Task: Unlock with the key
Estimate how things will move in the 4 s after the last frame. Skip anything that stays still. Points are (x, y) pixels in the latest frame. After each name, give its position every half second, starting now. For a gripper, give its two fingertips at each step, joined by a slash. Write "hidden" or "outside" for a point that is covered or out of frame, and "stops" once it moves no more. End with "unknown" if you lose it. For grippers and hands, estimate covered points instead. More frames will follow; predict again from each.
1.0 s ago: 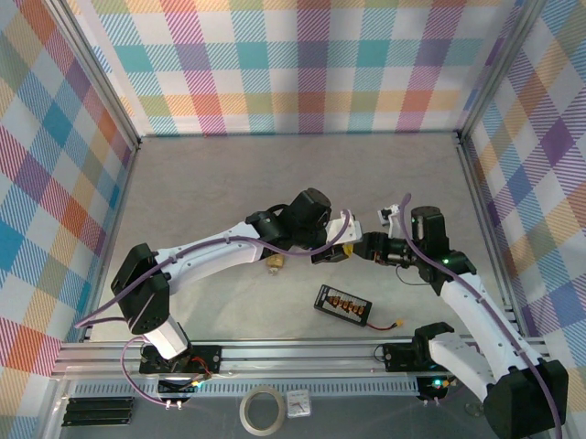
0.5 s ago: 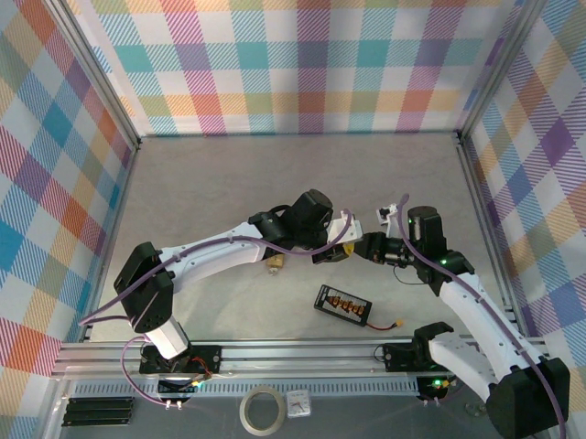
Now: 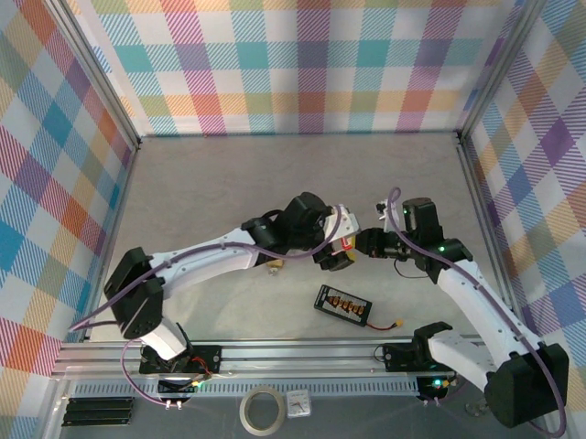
red padlock with key: (346, 242) (337, 229) (314, 236) (310, 251) hidden (314, 259) stops
robot's left gripper: (341, 223)/(352, 255) (262, 195)/(294, 217) (231, 206)/(268, 222) (230, 207)/(267, 222) (232, 207)/(268, 223) (228, 210)/(264, 226) (195, 226)/(230, 225) (189, 229)/(220, 229) (186, 219)/(216, 216)
robot's right gripper: (352, 241)/(356, 241) (339, 235)/(343, 233) (311, 235)/(313, 231) (314, 267)/(320, 253) (321, 262)/(346, 238) (319, 251)/(351, 245) (386, 225)/(419, 232) (383, 222)/(414, 220) (393, 208)/(424, 210)

